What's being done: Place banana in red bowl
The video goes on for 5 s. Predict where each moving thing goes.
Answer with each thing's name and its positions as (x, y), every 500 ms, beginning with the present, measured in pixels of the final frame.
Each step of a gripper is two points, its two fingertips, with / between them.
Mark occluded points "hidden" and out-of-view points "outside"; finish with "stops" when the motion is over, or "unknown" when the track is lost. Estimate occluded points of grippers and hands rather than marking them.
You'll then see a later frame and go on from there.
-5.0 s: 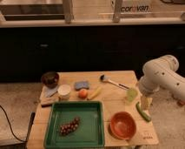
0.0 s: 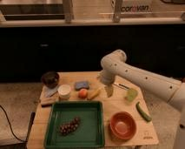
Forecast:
robot's right gripper: (109, 95)/(99, 79) (106, 95)/(96, 79) (103, 94)/(93, 80) (102, 94)/(91, 81) (102, 95)/(90, 82) (102, 96)/(91, 84) (103, 97)/(91, 85) (103, 98)/(92, 86) stops

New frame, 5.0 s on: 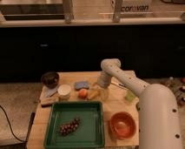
yellow banana: (95, 94) (97, 94) (99, 94) (100, 93) (102, 93) (104, 93) (106, 93) (108, 93) (110, 93) (112, 93) (114, 92)
robot's right gripper: (104, 99)/(93, 87) (103, 98)/(93, 87) (100, 96)/(96, 91) (98, 94)/(98, 93) (99, 92)/(98, 91) (102, 87)/(100, 86) (104, 85)/(100, 81) (106, 82)/(104, 81) (111, 84)/(109, 82) (114, 86)/(112, 84) (118, 89)/(116, 87)

